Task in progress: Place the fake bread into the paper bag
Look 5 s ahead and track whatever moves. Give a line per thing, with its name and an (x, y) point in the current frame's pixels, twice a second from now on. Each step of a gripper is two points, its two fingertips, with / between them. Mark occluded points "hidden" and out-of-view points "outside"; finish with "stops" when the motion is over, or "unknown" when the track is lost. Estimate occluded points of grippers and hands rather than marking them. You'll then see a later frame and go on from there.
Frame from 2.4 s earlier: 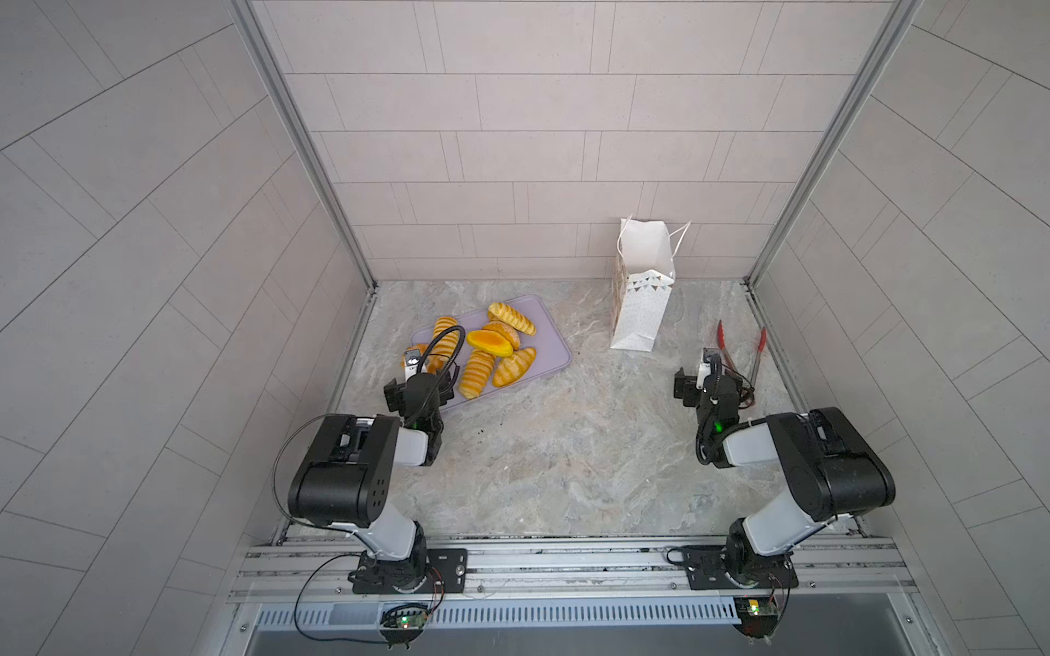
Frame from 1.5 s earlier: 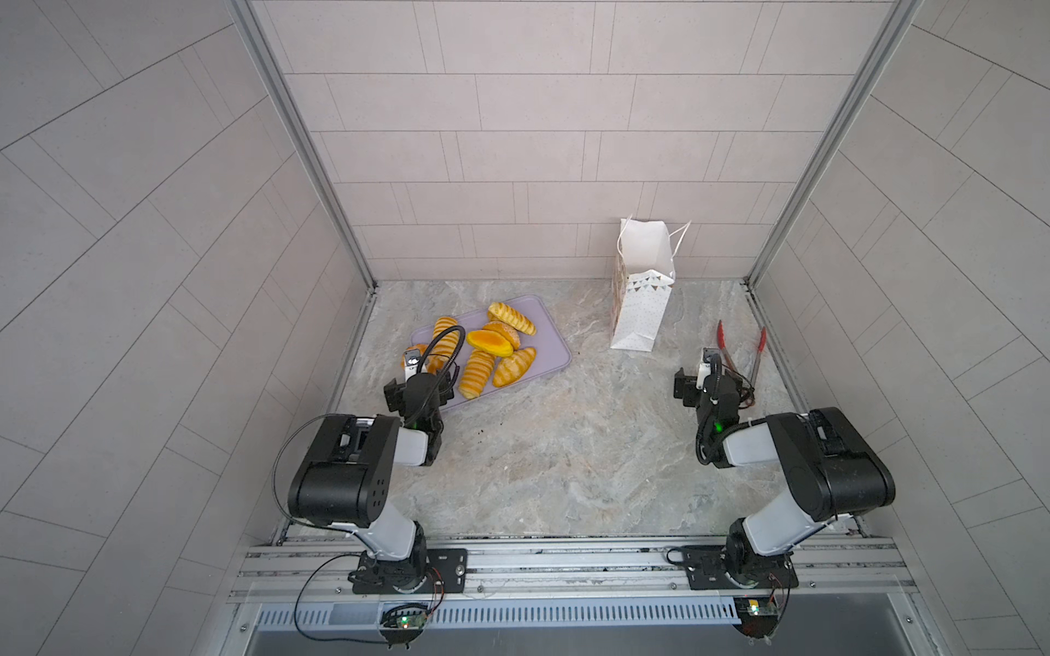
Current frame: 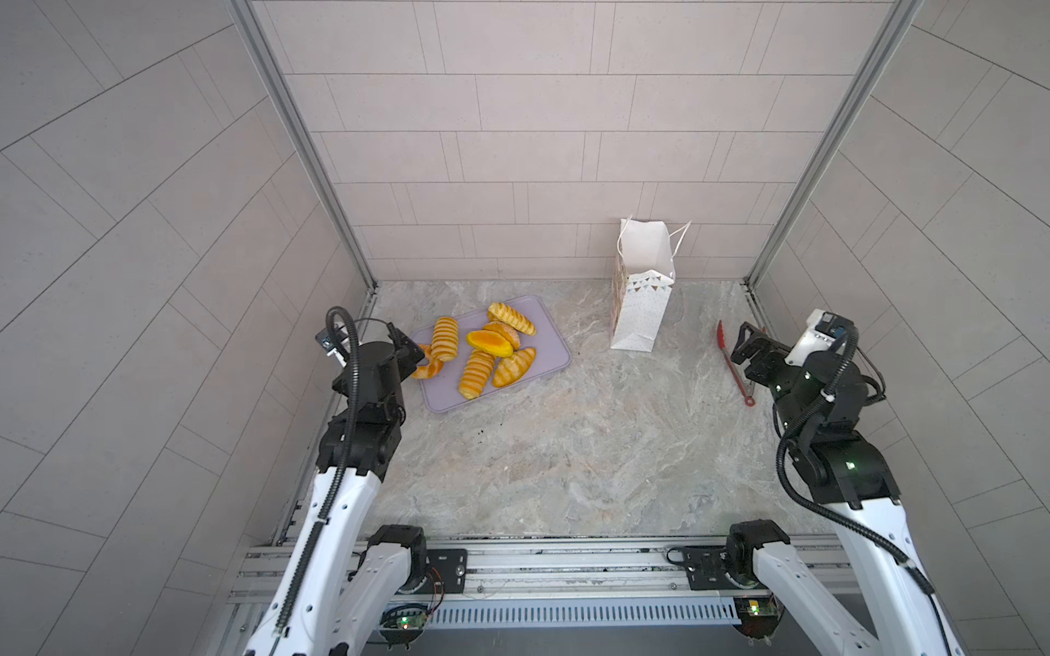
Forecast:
white paper bag: (641, 285) (641, 285) (641, 285) (641, 285) (641, 285) (671, 318) (617, 379) (589, 390) (568, 403) (548, 407) (553, 408)
left gripper: (390, 325)/(422, 354) (454, 348)/(468, 374) (507, 359)/(512, 387) (504, 362)/(509, 390) (499, 366)/(504, 392) (482, 343)/(494, 371) (471, 336)/(481, 364) (458, 336)/(469, 362) (451, 338)/(466, 362) stops
right gripper: (733, 358)/(748, 325) (728, 302)/(735, 272) (671, 267)/(681, 239) (658, 264)/(666, 239) (660, 259)/(664, 253) (696, 303)/(697, 295) (655, 377)/(656, 369) (622, 397)/(623, 389) (599, 410)/(600, 402) (582, 412)/(582, 382) (597, 410)/(591, 374)

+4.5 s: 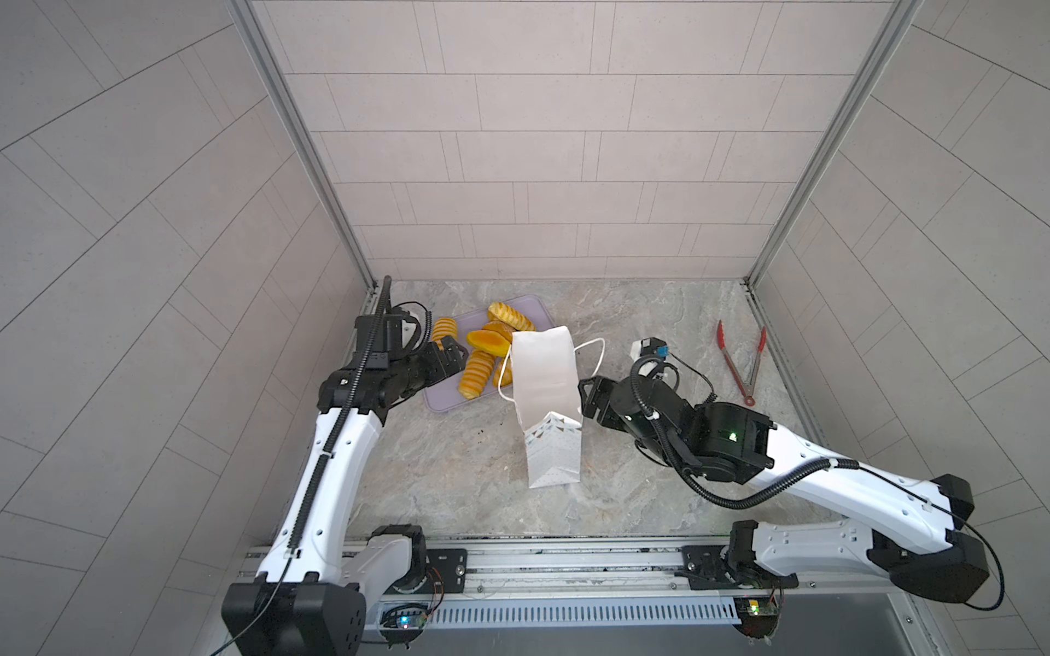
purple tray: (489, 353) (489, 353) (489, 353) (489, 353) (489, 353) (489, 353) (489, 353) (489, 353) (490, 349) (504, 336) (555, 323)
ring-shaped bread: hidden hidden hidden (422, 361) (422, 361) hidden hidden hidden hidden (438, 335) (494, 307)
ridged bread roll: (445, 338) (445, 338) (445, 338) (445, 338) (445, 338) (445, 338) (445, 338) (445, 338) (447, 333) (463, 317) (522, 295)
long twisted bread: (510, 317) (510, 317) (510, 317) (510, 317) (510, 317) (510, 317) (510, 317) (510, 317) (513, 314) (528, 307) (584, 298)
yellow oval bread: (489, 343) (489, 343) (489, 343) (489, 343) (489, 343) (489, 343) (489, 343) (489, 343) (491, 339) (504, 326) (555, 313)
small golden bun: (500, 336) (500, 336) (500, 336) (500, 336) (500, 336) (500, 336) (500, 336) (500, 336) (503, 333) (515, 321) (568, 313)
ridged bread roll: (476, 374) (476, 374) (476, 374) (476, 374) (476, 374) (476, 374) (476, 374) (476, 374) (477, 370) (487, 354) (536, 331)
striped croissant bread: (514, 366) (514, 366) (514, 366) (514, 366) (514, 366) (514, 366) (514, 366) (514, 366) (514, 364) (523, 353) (568, 343)
right gripper: (582, 412)/(582, 382) (597, 410)/(591, 374) (635, 317)/(635, 285) (627, 307)/(635, 281) (606, 313)/(617, 292) (579, 329)/(588, 309) (566, 336)/(570, 317) (563, 333)/(564, 321) (563, 329)/(563, 322) (573, 330)/(573, 323) (619, 333)/(620, 326)

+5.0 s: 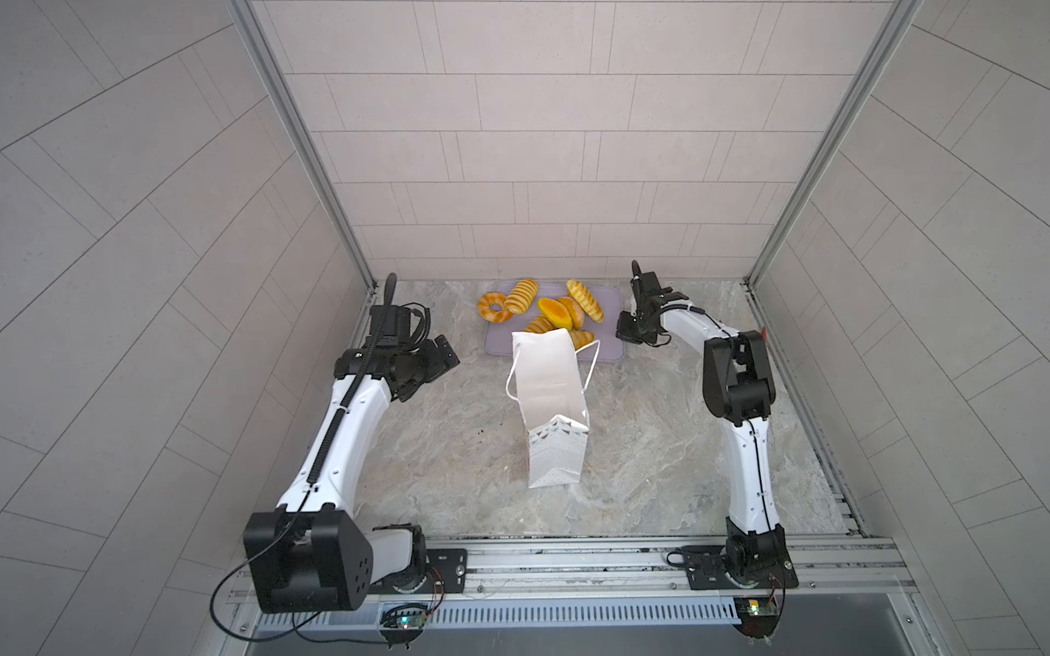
white paper bag: (553, 408) (553, 408) (553, 408) (553, 408) (553, 408) (553, 408) (552, 407) (535, 400) (489, 383) (493, 369) (495, 362)
purple tray: (555, 323) (600, 335) (620, 351) stops
ring-shaped bread: (494, 307) (535, 312) (557, 323) stops
ridged bread roll: (522, 295) (564, 305) (588, 317) stops
long twisted bread: (584, 298) (630, 317) (653, 334) (658, 343) stops
yellow oval bread: (555, 313) (597, 326) (619, 341) stops
small golden bun: (568, 313) (612, 328) (635, 344) (639, 352) stops
ridged bread roll: (536, 331) (576, 341) (592, 359) stops
striped croissant bread: (568, 343) (605, 358) (627, 375) (629, 383) stops
left gripper: (443, 336)/(458, 361) (443, 336)/(458, 361) (443, 336)/(459, 361) (480, 344)/(491, 373) (477, 364)/(483, 397) (502, 400)/(502, 434) (527, 385)/(525, 413) (518, 374)/(515, 387) (477, 356)/(476, 366) (464, 343)/(466, 352) (456, 331)/(462, 342)
right gripper: (619, 333)/(620, 326) (661, 353)/(663, 346) (682, 373)/(683, 367) (683, 382)/(686, 375) (680, 388)/(687, 368) (689, 380)/(700, 356) (707, 390)/(716, 365) (710, 402)/(719, 377) (700, 401)/(712, 377) (691, 397)/(704, 374) (687, 395)/(698, 370)

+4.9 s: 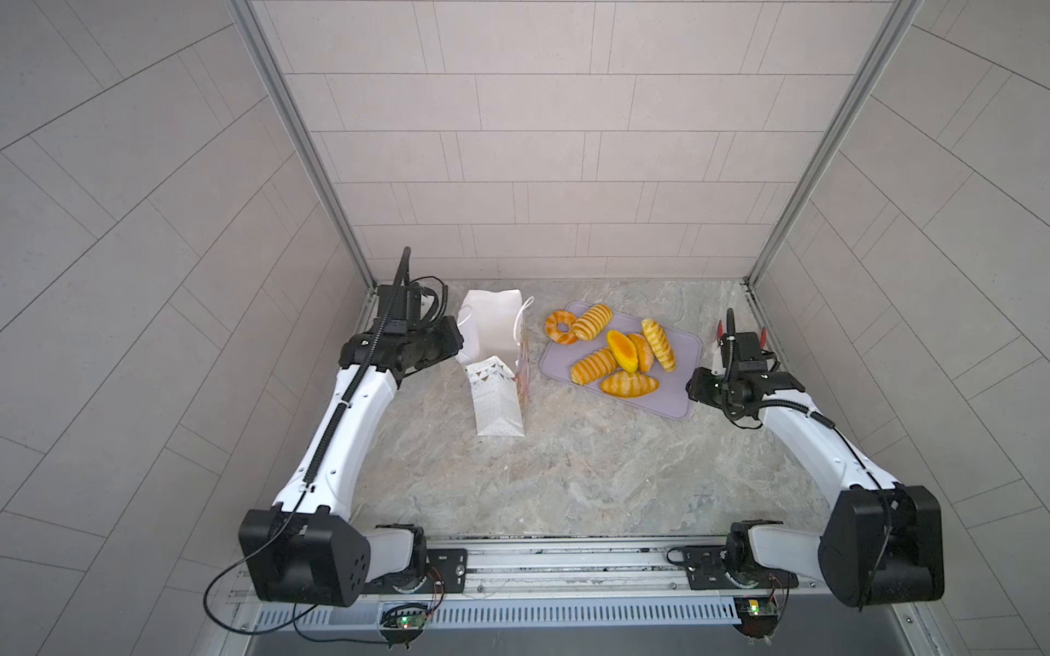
white paper bag: (495, 362) (495, 362) (451, 385) (432, 402) (413, 418) (407, 423) (407, 423) (407, 423) (407, 422) (404, 419) (418, 403)
left gripper: (458, 335)/(461, 343) (450, 317)/(464, 341) (436, 318)/(451, 346) (455, 328)/(465, 357) (474, 338)/(479, 369) (480, 364)/(497, 386) (482, 389)/(505, 402) (487, 398)/(505, 408) (485, 400)/(496, 406) (478, 394)/(487, 399) (473, 373)/(478, 379)

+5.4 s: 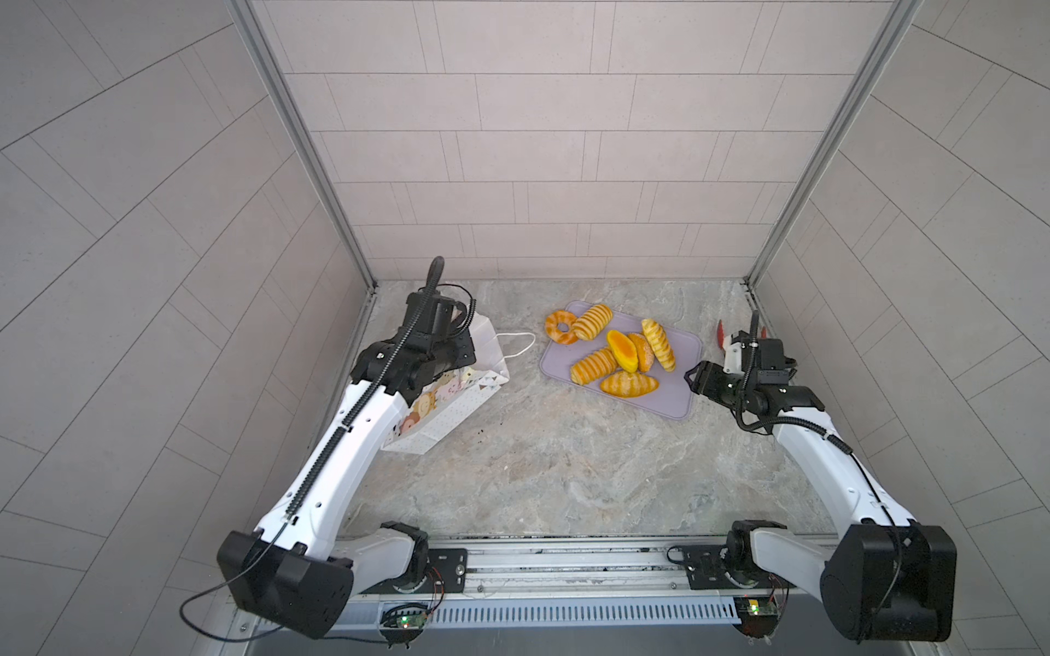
white paper bag: (440, 385) (494, 356) (503, 355) (495, 363) stops
left gripper: (469, 349)/(471, 358) (467, 334)/(470, 341) (459, 334)/(465, 341) (452, 335)/(465, 345) (446, 333)/(468, 346) (447, 340)/(470, 355) (435, 367)/(454, 386) (438, 378)/(459, 395) stops
right gripper: (686, 387)/(699, 362) (687, 385)/(701, 361) (687, 385)/(701, 361) (687, 385)/(701, 360) (688, 383)/(701, 358) (692, 370)/(705, 346) (715, 362)/(730, 338) (719, 377)/(760, 380) (717, 378)/(768, 391) (719, 368)/(764, 378) (717, 361)/(760, 373)

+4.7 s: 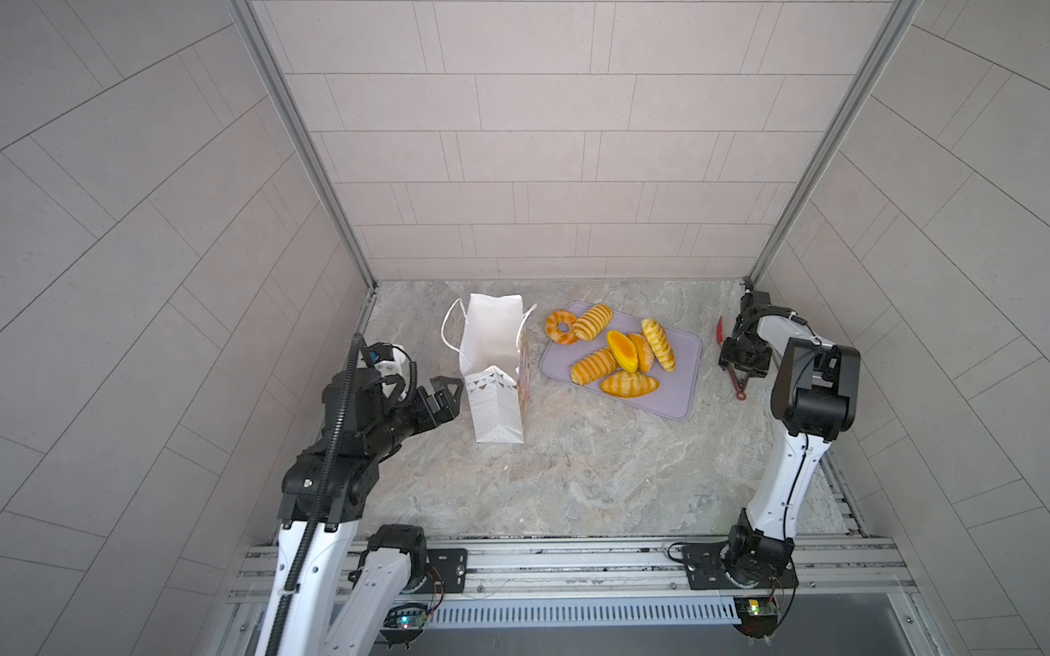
red tongs: (740, 358) (737, 354) (736, 354) (735, 356) (736, 359) (736, 356) (710, 346) (684, 345) (681, 341) (677, 337) (673, 335)
left gripper: (438, 377)/(461, 394) (438, 376)/(461, 392) (438, 377)/(460, 393) (437, 378)/(458, 394) (434, 378)/(456, 395) (430, 372)/(452, 388) (423, 346)/(446, 363) (424, 323)/(442, 346) (430, 323)/(448, 347) (435, 323)/(453, 347) (448, 328)/(463, 354)
right gripper: (720, 364)/(763, 374) (715, 359)/(758, 372) (721, 360)/(749, 369) (724, 362)/(745, 369) (726, 364)/(746, 371) (728, 364)/(746, 364) (704, 361)/(720, 353) (682, 363)/(700, 352) (676, 356)/(696, 345) (670, 349)/(691, 339) (665, 346)/(687, 336)

